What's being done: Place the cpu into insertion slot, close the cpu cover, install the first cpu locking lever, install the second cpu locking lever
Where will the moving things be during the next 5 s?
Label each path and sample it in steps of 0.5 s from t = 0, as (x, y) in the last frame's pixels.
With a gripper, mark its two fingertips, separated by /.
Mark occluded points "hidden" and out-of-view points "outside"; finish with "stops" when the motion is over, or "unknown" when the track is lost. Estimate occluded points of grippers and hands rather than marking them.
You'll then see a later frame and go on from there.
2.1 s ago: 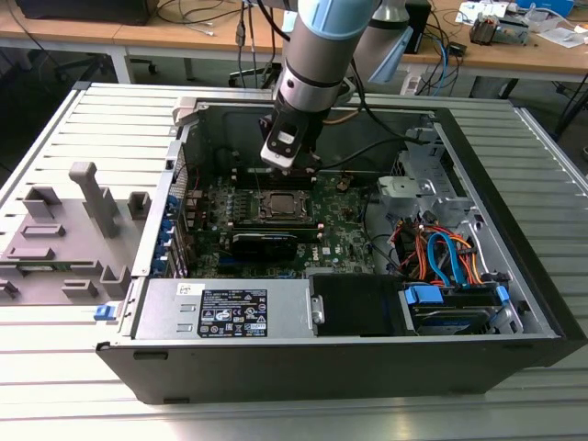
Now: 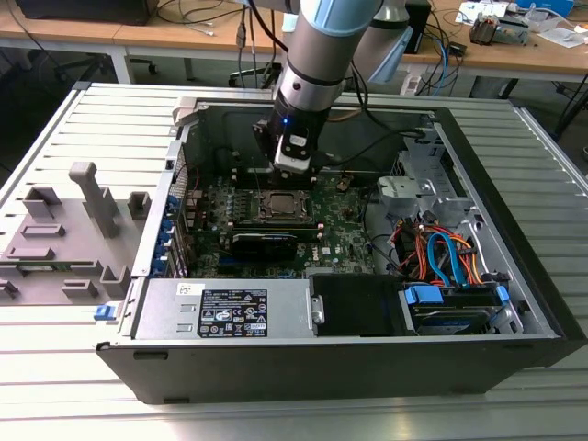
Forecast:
gripper: (279, 183)/(279, 182) (285, 186)/(285, 186) (287, 190)/(287, 190) stops

